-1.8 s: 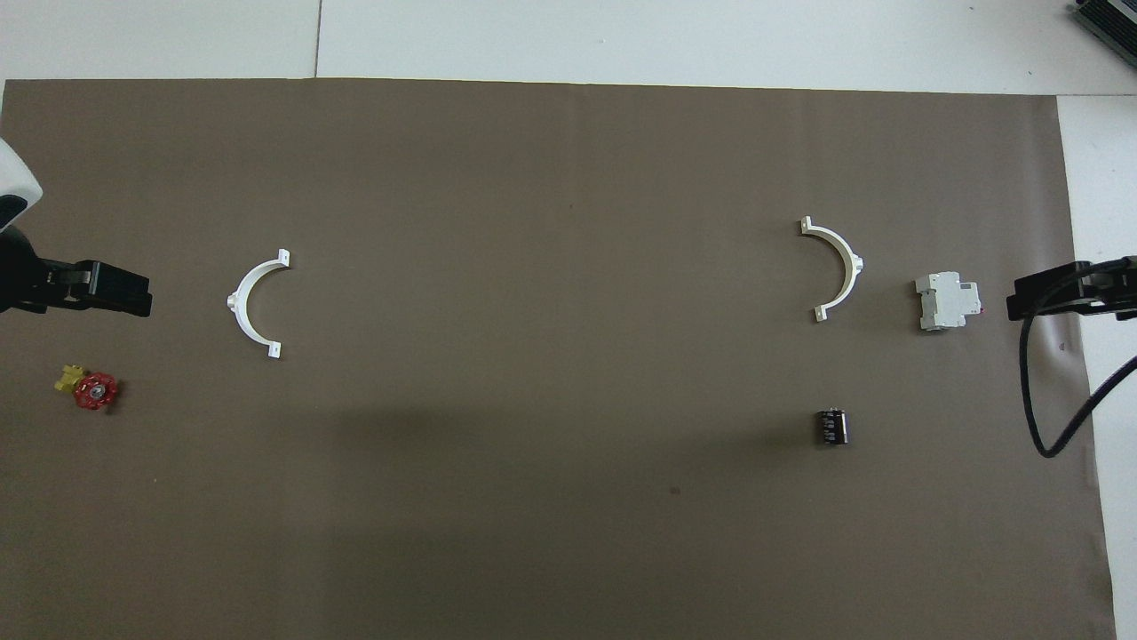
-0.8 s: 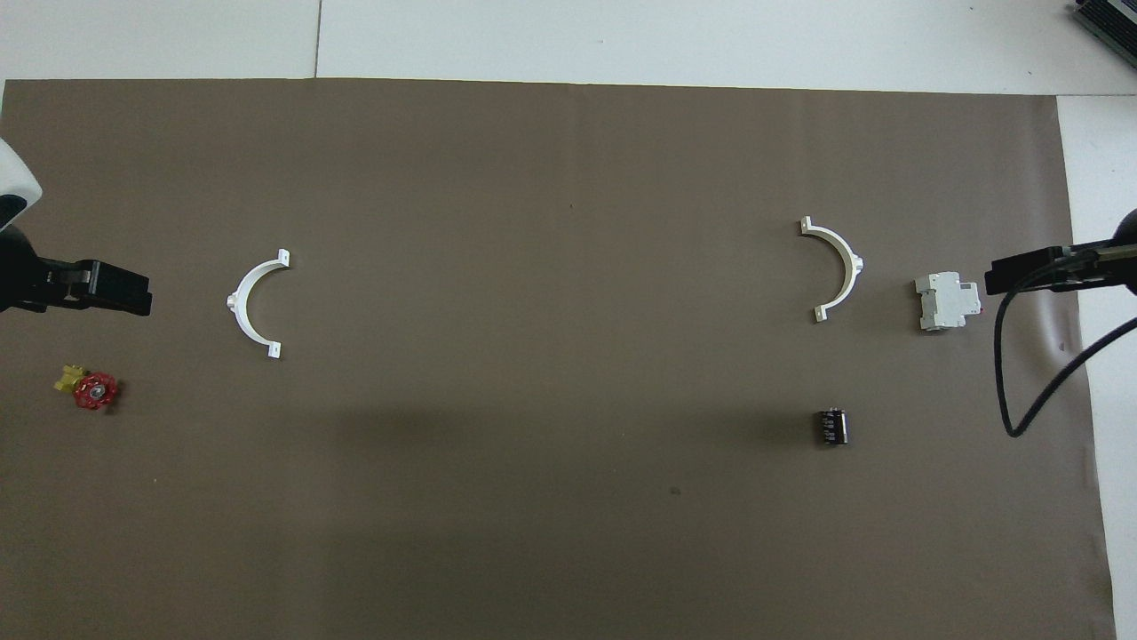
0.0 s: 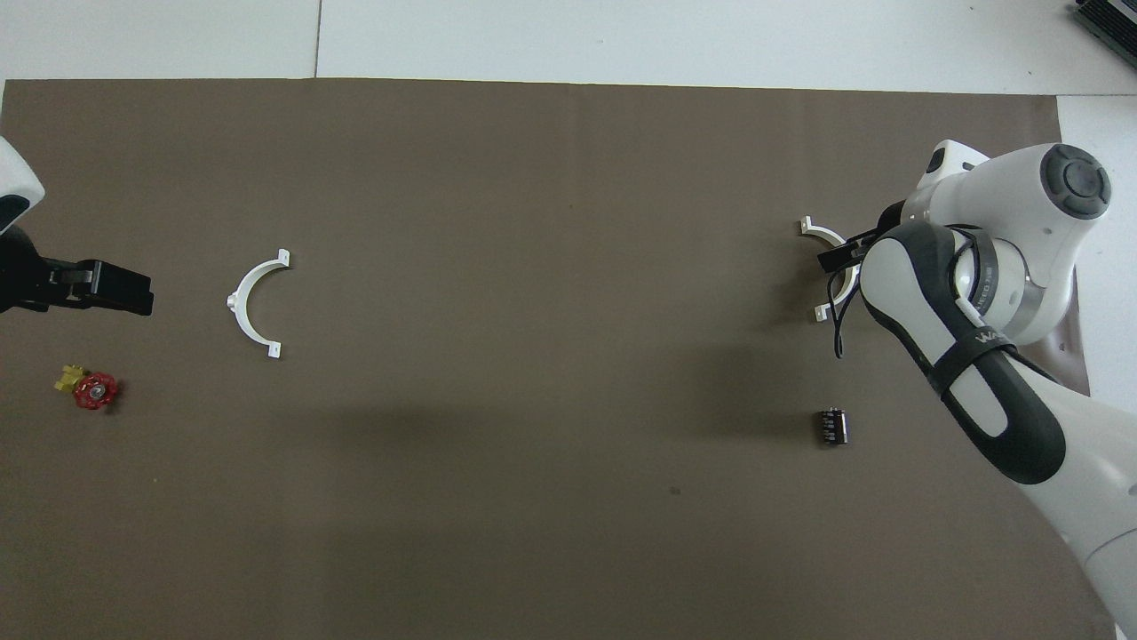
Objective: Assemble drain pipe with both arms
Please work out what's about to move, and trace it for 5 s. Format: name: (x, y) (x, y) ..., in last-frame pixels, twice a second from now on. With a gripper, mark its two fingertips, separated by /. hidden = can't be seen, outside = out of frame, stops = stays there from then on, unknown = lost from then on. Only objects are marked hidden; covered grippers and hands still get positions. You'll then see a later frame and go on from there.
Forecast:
white half-ring pipe clamp: (835, 268) (835, 268) (835, 272) (776, 271) (697, 284) (607, 322) (582, 339) (573, 346) stops
robot's right gripper: (877, 239)/(824, 262) (866, 249)/(825, 268) (858, 257)/(840, 265) (830, 259)/(818, 261) (712, 283)/(699, 284) (623, 322)/(609, 324) (608, 333)/(595, 335) (595, 339)/(582, 341) stops

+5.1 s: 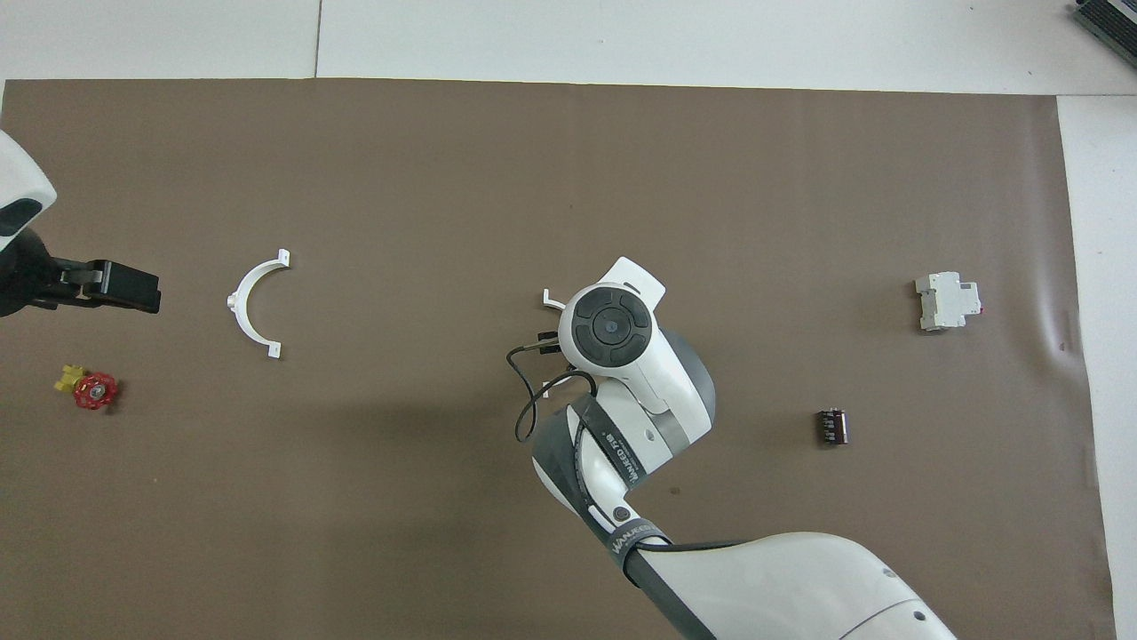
robot's left gripper: (147, 299)/(50, 296) (147, 298)/(50, 296) (150, 283)/(53, 284) (164, 310)/(75, 319) (154, 301)/(69, 321) (239, 291)/(174, 320) (266, 299)/(205, 321) (277, 308)/(216, 317) (271, 296)/(208, 303) (249, 291)/(185, 295) (278, 283)/(217, 299)
robot's right gripper: (596, 337)/(579, 339) (607, 333)/(546, 342) (757, 263)/(683, 258) (951, 284)/(866, 276) (1086, 331)/(998, 325) (1090, 297)/(995, 299) (1075, 290)/(981, 293) (1085, 291)/(989, 294) (1113, 310)/(1011, 319) stops

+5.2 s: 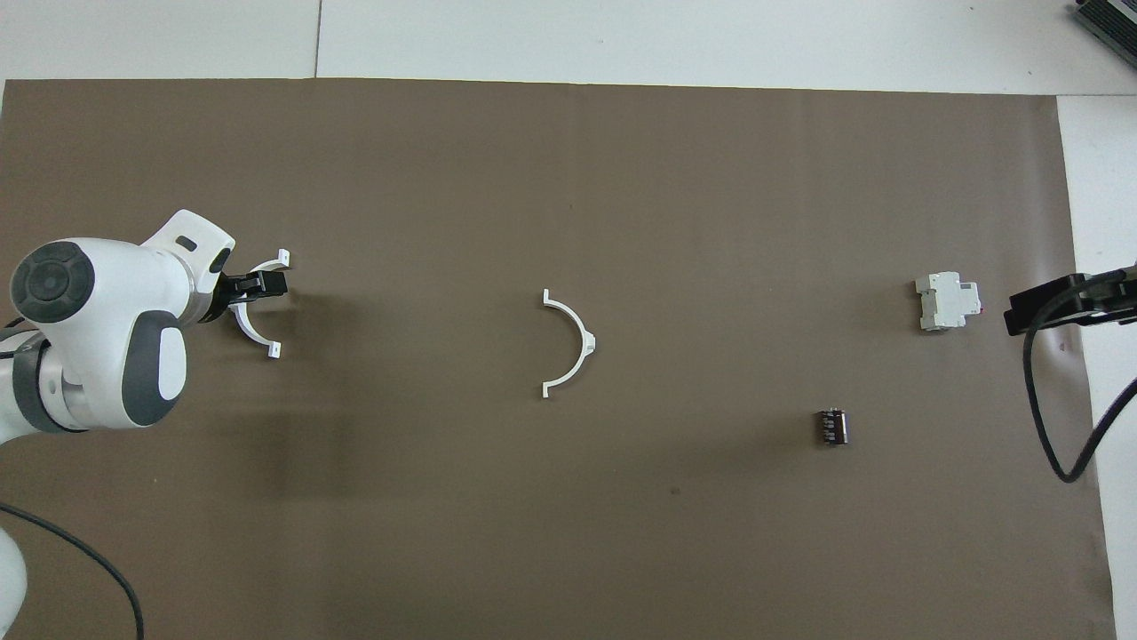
white half-ring pipe clamp: (258, 304) (258, 304) (261, 303) (281, 297) (317, 287) (379, 292) (446, 312) (489, 331) (509, 343) stops
robot's left gripper: (274, 284)/(214, 298) (268, 286)/(207, 297) (265, 289)/(216, 298) (250, 292)/(236, 294) (286, 288)/(273, 292) (353, 290)/(340, 293) (439, 312)/(426, 315) (477, 326)/(463, 328) (494, 341)/(480, 342) (496, 336)/(482, 336) (498, 333)/(485, 333)

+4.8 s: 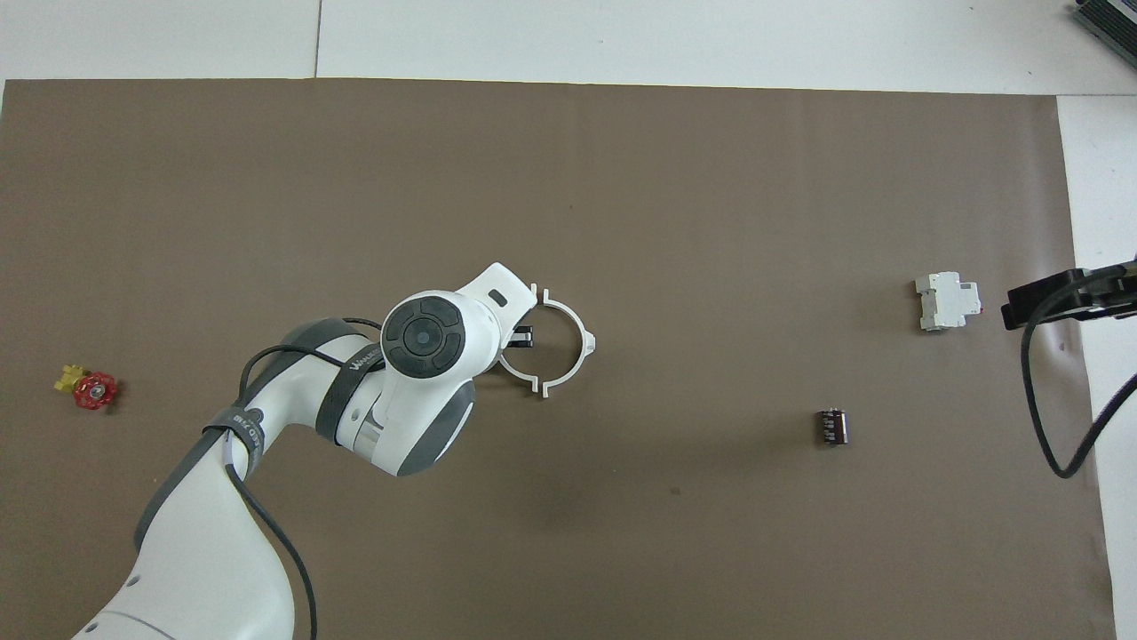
robot's left gripper: (497, 334)/(484, 334) (498, 332)/(485, 333) (504, 336)/(491, 336) (508, 337)/(489, 337) (520, 339)/(482, 339) (517, 335)/(477, 337) (519, 319)/(457, 331) (460, 299)/(392, 318) (320, 284)/(244, 299) (155, 296)/(69, 307) (96, 309)/(0, 321)

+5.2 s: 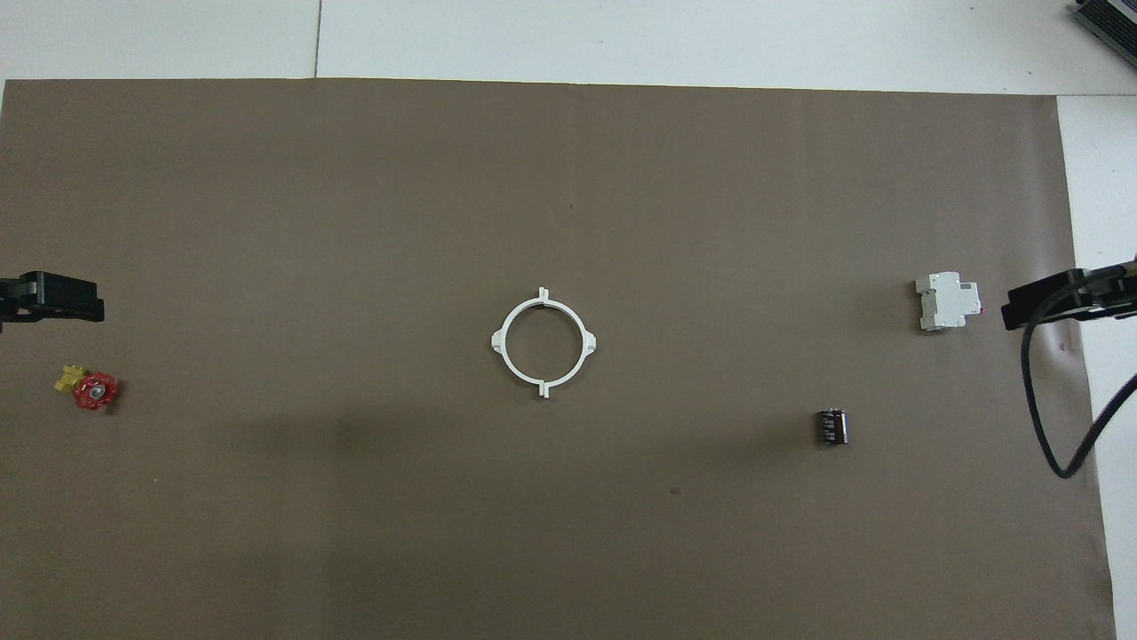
robot's left gripper: (91, 308)/outside (93, 300)/outside (117, 289)/(28, 292) (88, 283)/outside (85, 286)/outside (83, 286)/outside (84, 285)/outside (66, 282)/outside (39, 275)/outside (67, 286)/outside (123, 284)/(25, 284)

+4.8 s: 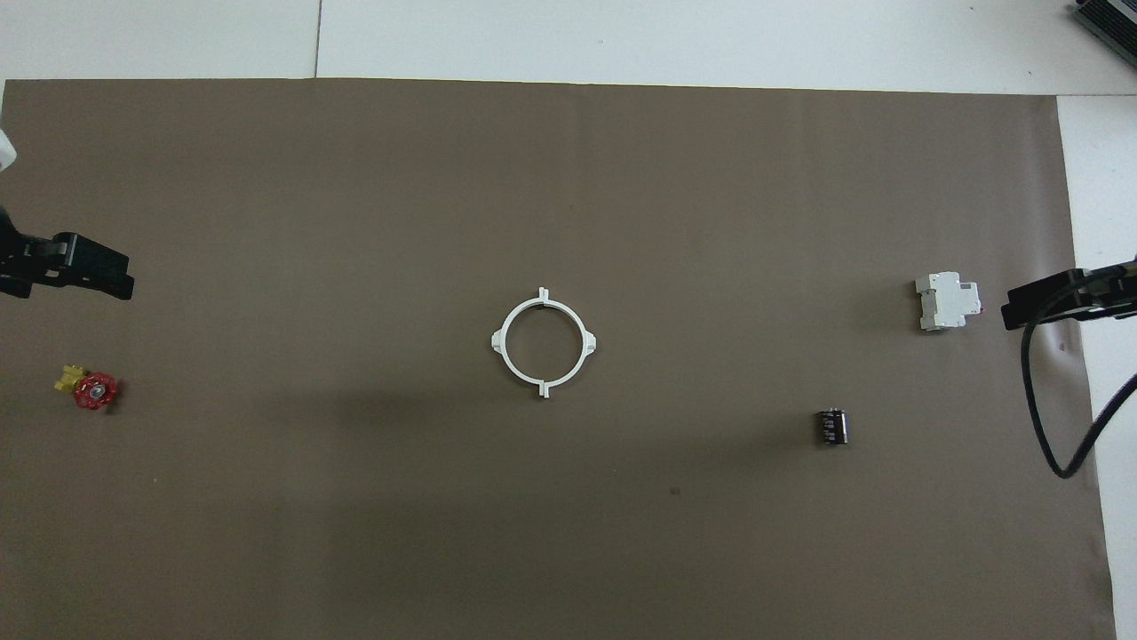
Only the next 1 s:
robot's left gripper: (113, 288)/(15, 286) (135, 276)/(37, 281) (143, 275)/(45, 280)

